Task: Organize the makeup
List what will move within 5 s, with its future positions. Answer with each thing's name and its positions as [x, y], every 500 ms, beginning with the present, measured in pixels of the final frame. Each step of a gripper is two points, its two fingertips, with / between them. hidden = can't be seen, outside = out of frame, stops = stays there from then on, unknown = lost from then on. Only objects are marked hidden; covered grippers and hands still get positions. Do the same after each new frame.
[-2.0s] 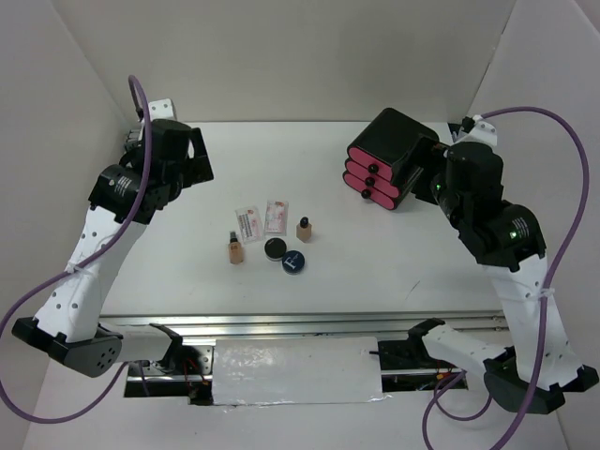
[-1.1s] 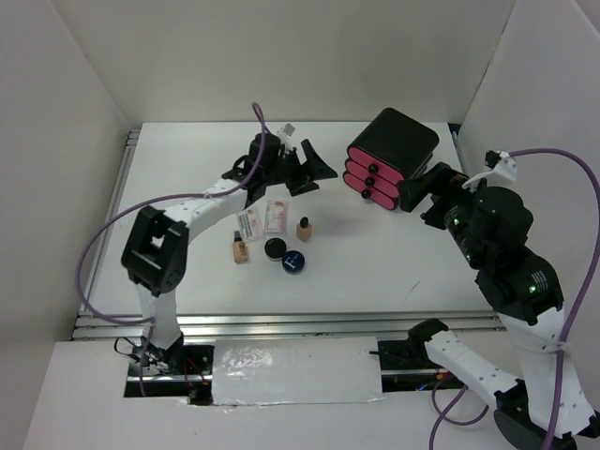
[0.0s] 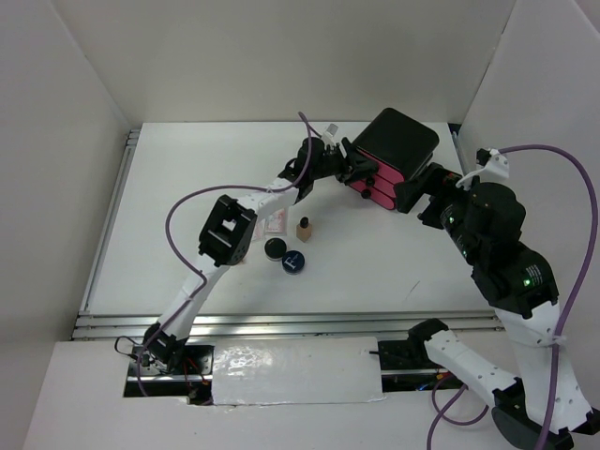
black organizer with pink drawers: [389, 157] [391, 156] [377, 152] stops
clear pink eyelash case: [276, 217] [276, 217] [276, 217] [276, 217] [276, 217] [276, 217] [276, 217] [277, 217] [289, 174] [316, 119] [343, 136]
robot's left gripper: [369, 174]/[377, 163] [372, 169]/[376, 162] [330, 163]/[335, 156] [319, 171]/[330, 155] [268, 157]/[290, 142] [263, 206]/[292, 206] [259, 210]/[287, 211] [268, 213]/[290, 215] [269, 167]/[292, 162] [310, 110]/[324, 97] [337, 132]/[349, 119]
robot's right gripper: [396, 181]/[430, 193] [398, 182]/[432, 194] [389, 184]/[422, 196] [379, 187]/[411, 197] [368, 185]/[399, 195] [357, 183]/[387, 193] [353, 183]/[383, 193] [352, 182]/[382, 192] [352, 181]/[382, 191] [356, 180]/[386, 190] [366, 179]/[397, 189]

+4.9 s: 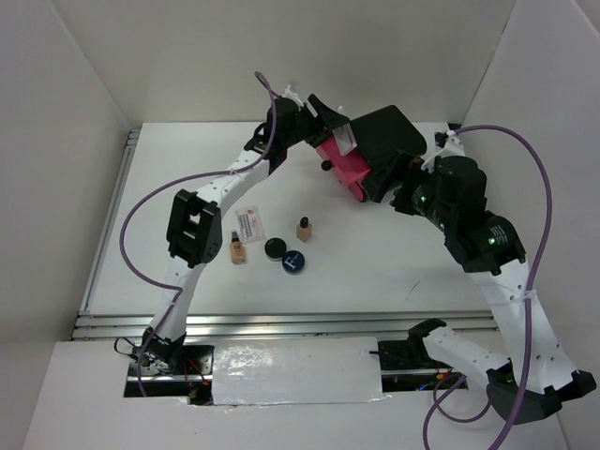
clear pink eyelash case: [343, 136] [345, 139] [353, 157] [351, 160] [351, 160] [350, 160] [348, 159] [342, 149] [337, 144] stops
robot's left gripper: [334, 131]/[346, 117] [335, 134]/[348, 120] [337, 143]/[354, 126] [330, 149]/[348, 131] [340, 127]/[363, 118] [364, 156]/[383, 156] [366, 159]/[385, 159] [352, 153]/[374, 150] [346, 143]/[369, 140] [333, 117]/[357, 113] [337, 124]/[357, 122]
robot's right gripper: [364, 178]/[395, 188] [369, 179]/[401, 189] [372, 178]/[404, 188] [374, 178]/[406, 188] [374, 178]/[406, 188] [371, 180]/[403, 189] [371, 180]/[404, 190] [373, 181]/[405, 190] stops

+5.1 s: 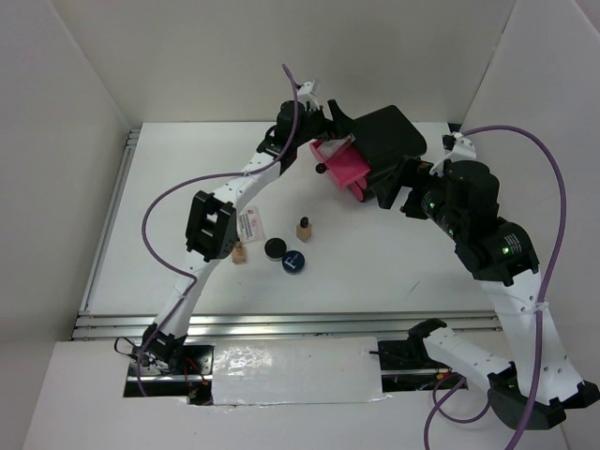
clear pink eyelash case: [336, 144] [343, 158] [347, 163] [347, 164] [347, 163] [348, 159] [339, 150] [331, 149] [333, 157] [330, 163] [327, 165]
robot's left gripper: [338, 125]/[358, 123] [346, 144]/[361, 144] [349, 144]/[361, 145] [349, 147]/[369, 160] [341, 148]/[361, 165] [343, 157]/[359, 170] [329, 138]/[350, 138] [323, 149]/[342, 136] [325, 152]/[346, 134] [298, 139]/[323, 121] [237, 186]/[266, 176]
robot's right gripper: [376, 183]/[410, 190] [376, 183]/[410, 190] [375, 183]/[409, 191] [373, 183]/[407, 191] [367, 186]/[400, 192] [365, 185]/[398, 192] [366, 185]/[398, 192] [366, 184]/[398, 192] [367, 185]/[400, 193] [367, 184]/[400, 192] [354, 182]/[385, 189]

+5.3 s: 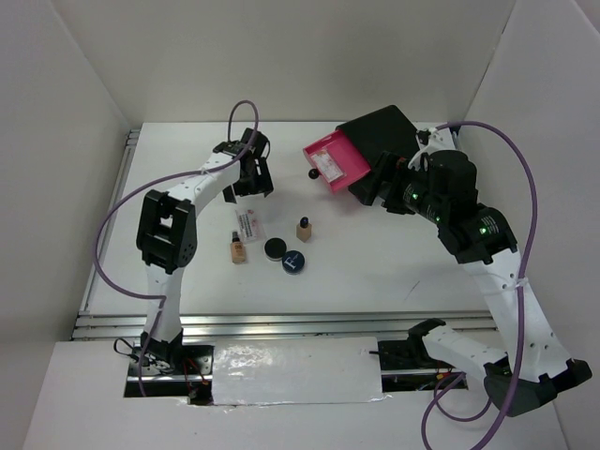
clear case of dark eyelashes: [249, 224] [249, 224] [249, 224] [250, 220] [258, 196] [274, 159] [319, 146] [340, 148] [340, 158] [338, 165] [337, 165]
robot's left gripper: [235, 201]/[263, 194] [229, 214]/[257, 207] [231, 216]/[258, 209] [239, 212]/[260, 207] [248, 195]/[269, 188] [253, 154]/[274, 142] [315, 128]/[331, 112] [322, 147]/[337, 131] [323, 143]/[343, 122] [281, 139]/[281, 138] [297, 182]/[297, 182]
robot's right gripper: [351, 184]/[380, 191] [351, 183]/[380, 191] [348, 183]/[377, 191] [348, 183]/[377, 191] [350, 181]/[380, 190] [352, 181]/[381, 190] [354, 179]/[383, 188] [360, 178]/[392, 185] [361, 179]/[393, 185] [339, 186]/[369, 189] [345, 183]/[376, 186]

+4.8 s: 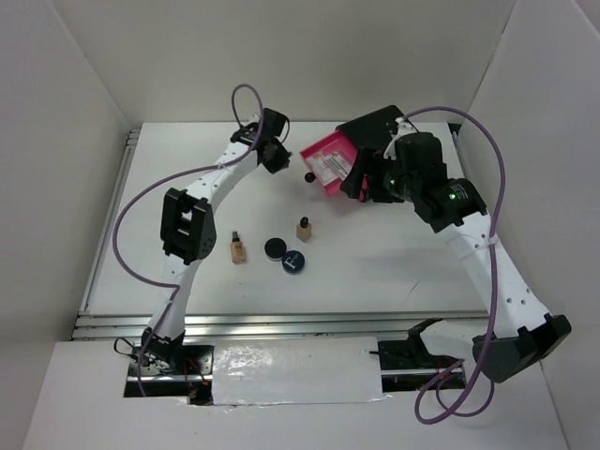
clear pink eyelash case: [322, 169] [322, 169] [343, 156] [353, 149] hidden hidden hidden hidden hidden hidden hidden
robot's left gripper: [286, 165]/[286, 165] [308, 185]/[308, 185] [335, 152]/[335, 152] [347, 158]/[349, 156] [336, 175]/[347, 164] [342, 174]/[352, 161] [347, 173]/[352, 163] [349, 172]/[353, 164] [343, 174]/[347, 166] [320, 180]/[324, 173] [297, 179]/[310, 159]
robot's right gripper: [341, 184]/[371, 188] [348, 181]/[378, 185] [350, 183]/[381, 187] [354, 184]/[386, 187] [355, 186]/[387, 189] [355, 187]/[387, 189] [355, 188]/[387, 190] [355, 188]/[388, 190] [355, 188]/[388, 190] [352, 189]/[384, 191] [338, 196]/[367, 197]

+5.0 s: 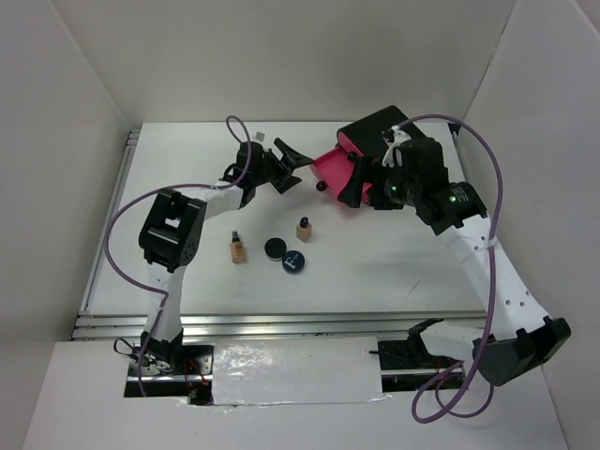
round navy compact marked F: [293, 262] [293, 262] [293, 262] [293, 262] [282, 231] [320, 170] [329, 169] [328, 175] stops
round black-lidded powder jar: [275, 248] [275, 248] [275, 248] [275, 248] [275, 248] [275, 248] [275, 248] [275, 248] [275, 248] [275, 248] [271, 235]
robot's left gripper: [299, 179]/[311, 159] [233, 173]/[259, 156] [187, 207]/[216, 193] [193, 207]/[222, 194] [193, 206]/[222, 193] [209, 212]/[241, 207] [230, 216]/[261, 217] [245, 220]/[274, 222] [254, 227]/[283, 231] [261, 241]/[288, 248] [261, 247]/[283, 252]
robot's right gripper: [339, 195]/[368, 197] [301, 243]/[329, 235] [287, 264]/[312, 252] [285, 267]/[305, 257] [271, 248]/[292, 237] [306, 160]/[329, 158] [321, 171]/[343, 169] [320, 168]/[345, 167] [315, 159]/[345, 159] [324, 148]/[357, 152] [327, 150]/[361, 154]

